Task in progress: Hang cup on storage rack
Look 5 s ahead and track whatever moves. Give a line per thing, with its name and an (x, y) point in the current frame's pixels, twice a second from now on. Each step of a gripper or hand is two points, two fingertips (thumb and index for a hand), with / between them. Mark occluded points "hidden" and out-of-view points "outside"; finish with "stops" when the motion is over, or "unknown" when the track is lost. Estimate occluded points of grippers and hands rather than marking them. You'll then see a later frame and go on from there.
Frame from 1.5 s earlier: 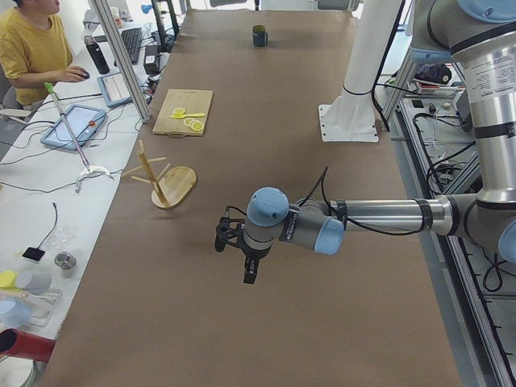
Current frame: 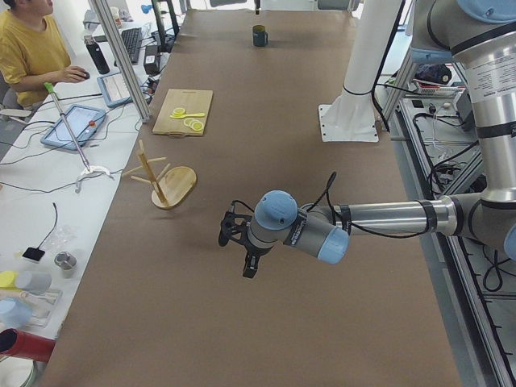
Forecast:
dark teal mug with yellow interior: (260, 35) (260, 35) (260, 35) (260, 35) (257, 41) (255, 48) (253, 56) (258, 74) (263, 93) (267, 110) (266, 111)
hand on the right: outside outside outside (129, 31)/(140, 31) (129, 33)/(140, 32) (128, 34)/(139, 33) (125, 35)/(135, 34) (102, 34)/(108, 36) (79, 34)/(82, 37) (58, 34)/(57, 39) outside
robot's left gripper: (246, 270)/(253, 242) (245, 269)/(252, 240) (245, 268)/(252, 240) (245, 267)/(251, 239) (245, 266)/(251, 238) (243, 262)/(249, 234) (242, 259)/(247, 231) (242, 258)/(246, 229) (243, 256)/(248, 227) (243, 251)/(249, 223) (236, 234)/(244, 207)
robot's right gripper: (258, 16)/(256, 10) (260, 24)/(258, 18) (261, 28)/(258, 22) (260, 28)/(258, 25) (256, 27)/(256, 27) (252, 37)/(252, 37) (257, 66)/(257, 66) (269, 93)/(269, 92) (270, 99)/(270, 98) (268, 101)/(269, 99) (259, 88)/(263, 83)

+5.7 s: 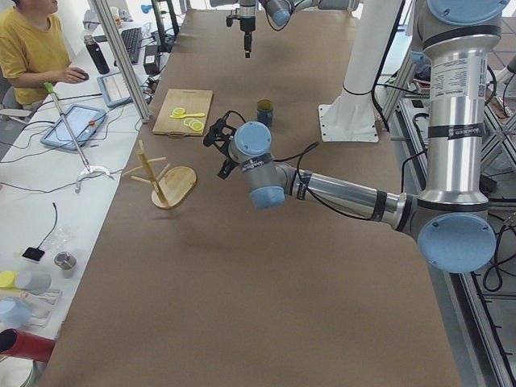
dark teal mug with yellow interior: (265, 112) (265, 112) (265, 112) (265, 112) (265, 112) (265, 112) (265, 112) (265, 112) (265, 112) (265, 112) (257, 105)
hand on the left: (79, 69)/(87, 73) (79, 69)/(87, 73) (78, 69)/(86, 72) (78, 69)/(87, 72) (79, 69)/(87, 72) (79, 69)/(88, 73) (79, 69)/(87, 73) (79, 69)/(87, 73) (72, 68)/(78, 72) (64, 67)/(69, 71) (44, 53)/(44, 53)
robot's left gripper: (224, 171)/(239, 150) (235, 141)/(250, 127) (255, 130)/(270, 118) (259, 122)/(271, 113) (264, 122)/(277, 114) (263, 120)/(276, 113) (263, 120)/(276, 112) (263, 119)/(276, 111) (264, 119)/(275, 112) (265, 119)/(275, 113) (268, 116)/(272, 114)
robot's right gripper: (248, 58)/(250, 53) (245, 40)/(245, 34) (247, 30)/(247, 25) (248, 27)/(249, 21) stops

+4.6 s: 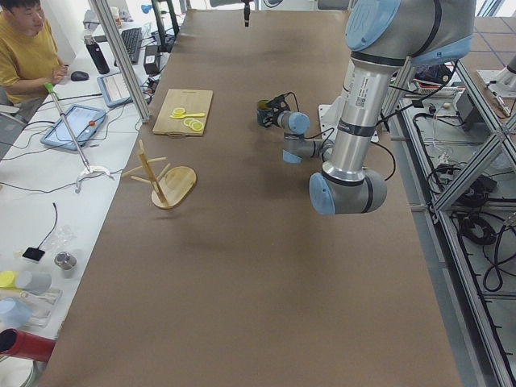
dark teal mug with yellow interior: (265, 112) (255, 104) (245, 95) (217, 89) (191, 92) (169, 102) (155, 111) (148, 118) (144, 125) (142, 134) (144, 141)
hand on the left: (63, 67)/(67, 71) (40, 49)/(38, 49) (17, 32)/(9, 27) (9, 29)/(1, 25) (9, 29)/(1, 26) (8, 29)/(1, 26) (8, 30)/(1, 27) (9, 32)/(1, 28) (10, 32)/(2, 28) (12, 31)/(3, 26) (24, 46)/(23, 46)
robot's left gripper: (265, 119)/(274, 113) (268, 114)/(272, 112) (251, 101)/(254, 97) (223, 94)/(224, 89) (205, 89)/(204, 85) (179, 104)/(176, 100) (162, 110)/(159, 107) (157, 118)/(153, 115) (153, 124)/(149, 122) (152, 133)/(148, 131) (156, 144)/(151, 143)

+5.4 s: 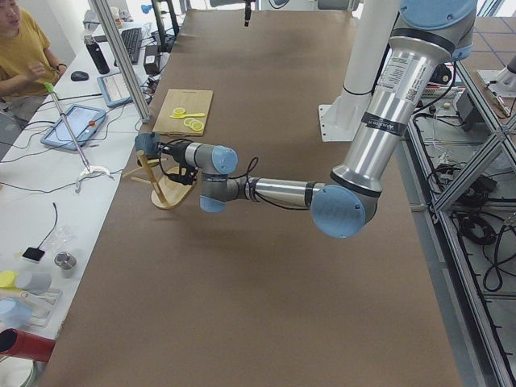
hand on the left: (38, 64)/(44, 69) (40, 68)/(44, 73) (41, 72)/(45, 77) (44, 76)/(47, 81) (49, 79)/(53, 84) (51, 81)/(56, 86) (51, 81)/(56, 86) (51, 80)/(56, 86) (49, 61)/(54, 67) (45, 42)/(50, 46) (30, 9)/(21, 7)
hand on the right: (56, 73)/(58, 79) (59, 70)/(61, 76) (61, 67)/(63, 73) (63, 65)/(65, 70) outside outside outside outside outside outside (40, 14)/(34, 10)
robot's left gripper: (159, 148)/(154, 147) (166, 147)/(152, 143) (184, 155)/(166, 143) (187, 174)/(180, 151) (176, 211)/(181, 185) (173, 242)/(183, 220) (179, 264)/(187, 237) (203, 256)/(208, 227) (223, 265)/(227, 236) (233, 265)/(237, 237) (233, 283)/(241, 256)
robot's right gripper: (247, 26)/(246, 19) (246, 26)/(246, 20) (245, 27)/(245, 20) (245, 27)/(245, 20) (243, 24)/(243, 16) (240, 20)/(242, 11) (243, 13)/(244, 5) (248, 11)/(248, 3) stops

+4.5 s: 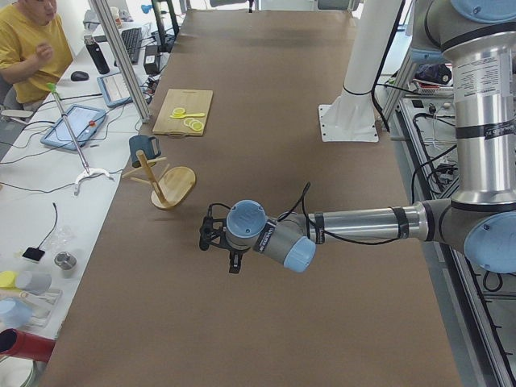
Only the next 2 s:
hand on the left: (47, 44)/(52, 49) (31, 12)/(24, 10) (26, 6)/(17, 4) (22, 4)/(13, 2) (20, 3)/(10, 1)
robot's left gripper: (233, 264)/(237, 236) (233, 281)/(241, 254) (241, 301)/(247, 273) (248, 305)/(251, 276) (254, 302)/(255, 273)

